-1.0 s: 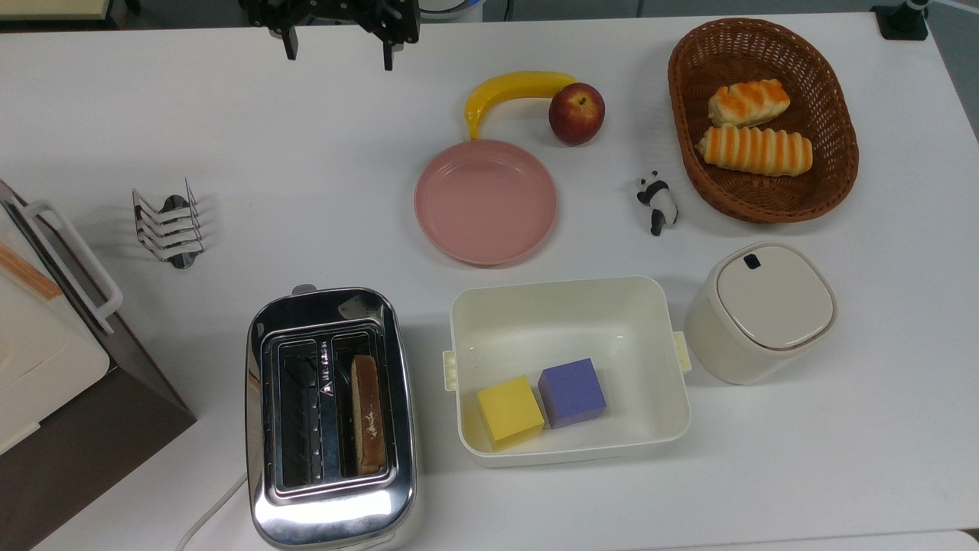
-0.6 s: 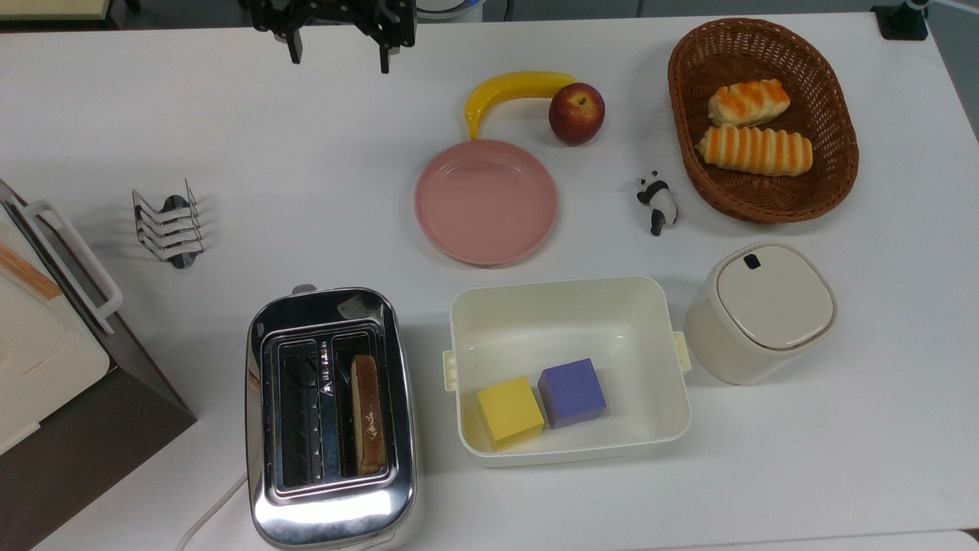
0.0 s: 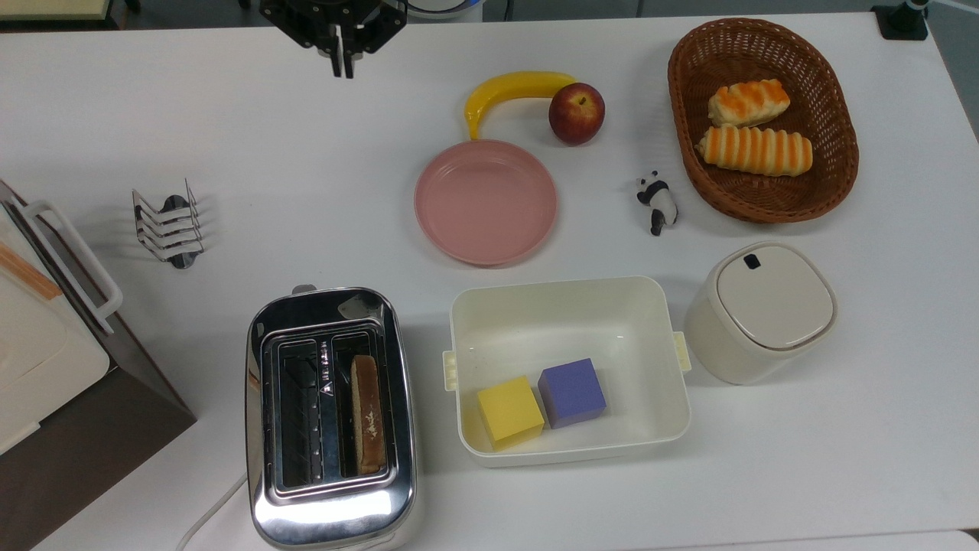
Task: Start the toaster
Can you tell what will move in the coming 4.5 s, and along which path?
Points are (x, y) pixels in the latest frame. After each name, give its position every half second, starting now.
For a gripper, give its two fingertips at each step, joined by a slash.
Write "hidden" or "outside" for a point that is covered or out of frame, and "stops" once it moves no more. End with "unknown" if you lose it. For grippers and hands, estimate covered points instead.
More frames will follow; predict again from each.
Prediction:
gripper: (342, 73)/(350, 73) (325, 132)/(325, 132) (307, 226)/(308, 226) (314, 298)/(315, 298) (322, 316)/(323, 316) (323, 318)/(324, 318) (300, 301)/(301, 301) (316, 229)/(317, 229) (360, 153)/(360, 152) (345, 80)/(373, 79)

